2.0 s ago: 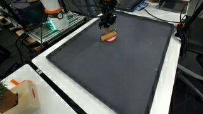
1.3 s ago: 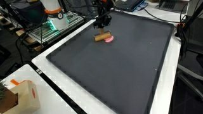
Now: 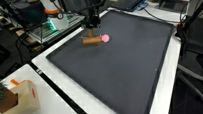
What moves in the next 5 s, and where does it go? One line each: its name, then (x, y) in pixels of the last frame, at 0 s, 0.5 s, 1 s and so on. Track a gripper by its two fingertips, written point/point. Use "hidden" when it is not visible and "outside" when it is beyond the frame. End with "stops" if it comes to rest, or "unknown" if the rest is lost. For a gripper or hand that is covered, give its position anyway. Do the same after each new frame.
wooden hand roller: (91, 37) (95, 32) (95, 31) (95, 31) (93, 33) (93, 37) (93, 40) (94, 42) (95, 43) (99, 42) (104, 39)
gripper: (90, 29)/(89, 24) (91, 23)/(90, 18) (90, 21)/(90, 16) (89, 22)/(89, 16) (86, 27)/(86, 20) (85, 35)/(86, 26) (84, 40)/(85, 31) (84, 42)/(85, 34) (87, 44)/(88, 35) (91, 43)/(92, 34) (97, 40)/(98, 31)

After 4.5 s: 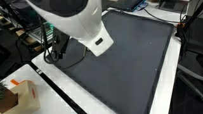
wooden hand roller: (99, 42) (104, 39) (109, 36) (112, 33) (115, 30) (115, 29) (115, 27) (116, 27) (117, 27) stops
gripper: (91, 43)/(92, 34) (98, 40)/(98, 31) (107, 34)/(106, 26) (118, 24)/(114, 18) (122, 19)/(116, 15) (122, 19)/(116, 15) (125, 15)/(118, 12) (125, 15)/(119, 12) (127, 16)/(121, 14) stops

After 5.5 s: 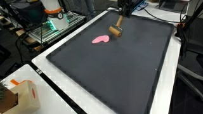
wooden hand roller: (117, 28) (116, 28) (115, 28) (112, 31) (109, 34) (106, 36) (104, 38) (102, 36) (101, 31) (101, 21) (101, 19)
gripper: (126, 17)/(121, 15) (126, 16)/(121, 14) (125, 17)/(118, 15) (123, 19)/(116, 17) (116, 24)/(109, 21) (107, 28)/(102, 23) (101, 29)/(97, 25) (101, 28)/(97, 24) (99, 15)/(93, 14) outside outside

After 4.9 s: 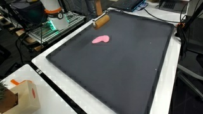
wooden hand roller: (101, 18) (102, 21) (98, 28) (98, 32) (101, 35) (102, 36) (104, 36) (105, 36) (107, 36) (108, 36) (110, 36)
gripper: outside (102, 2)/(94, 3) (99, 15)/(92, 15) (100, 20)/(92, 20) (103, 24)/(96, 24) (104, 25)/(97, 25) (106, 25)/(99, 25) (107, 25)/(100, 26) (108, 25)/(101, 26) (110, 25)/(103, 26) (111, 24)/(104, 25)

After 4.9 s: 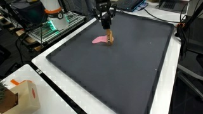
wooden hand roller: (109, 36) (111, 35) (113, 30) (111, 26) (110, 25) (108, 26) (105, 30) (103, 37) (100, 43) stops
gripper: (111, 24)/(104, 26) (112, 23)/(105, 25) (114, 15)/(106, 18) (110, 10)/(103, 11) (110, 10)/(102, 11) (106, 13)/(99, 13) (103, 17)/(96, 14) (100, 30)/(96, 24) (95, 40)/(92, 33) (93, 43)/(90, 35) (94, 43)/(91, 36)

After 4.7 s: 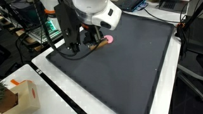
wooden hand roller: (98, 43) (100, 43) (104, 41) (115, 38) (125, 33) (128, 28) (127, 28) (125, 25) (122, 24) (118, 24) (117, 25)
gripper: (93, 43)/(90, 36) (96, 43)/(92, 35) (101, 40)/(97, 33) (114, 35)/(108, 29) (129, 22)/(120, 19) (132, 12)/(122, 13) (131, 12)/(121, 13) (132, 9)/(122, 10) (129, 6)/(122, 6) (126, 9)/(121, 9) (125, 13)/(121, 12)

